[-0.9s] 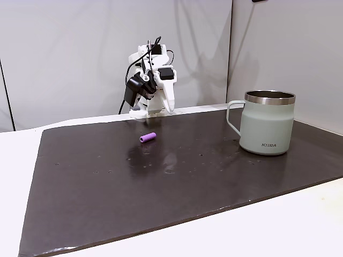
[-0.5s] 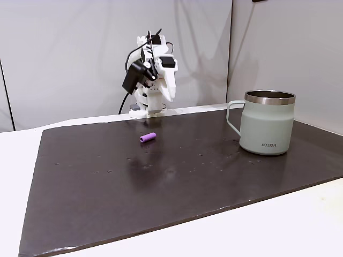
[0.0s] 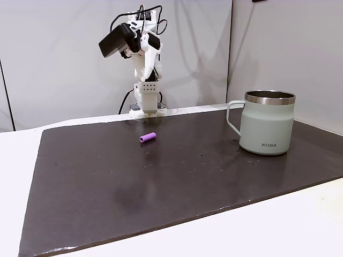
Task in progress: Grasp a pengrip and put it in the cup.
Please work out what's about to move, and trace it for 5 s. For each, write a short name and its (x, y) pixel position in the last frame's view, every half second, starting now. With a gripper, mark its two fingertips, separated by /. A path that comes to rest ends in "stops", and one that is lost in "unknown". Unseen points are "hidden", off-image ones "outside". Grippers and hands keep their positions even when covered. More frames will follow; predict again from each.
purple pen grip: (148, 138) (148, 138) (148, 138) (148, 138) (142, 136) (143, 119) (170, 80) (220, 60) (251, 64) hidden hidden
white robot gripper: (143, 81)/(147, 78) (130, 100)/(148, 96) (135, 120)/(154, 121) (139, 131)/(154, 138) (139, 132)/(149, 138) (144, 117)/(149, 120) (170, 78)/(176, 81) (219, 57)/(227, 59) (252, 65)/(264, 62) (262, 73)/(280, 60) (267, 78)/(290, 59)

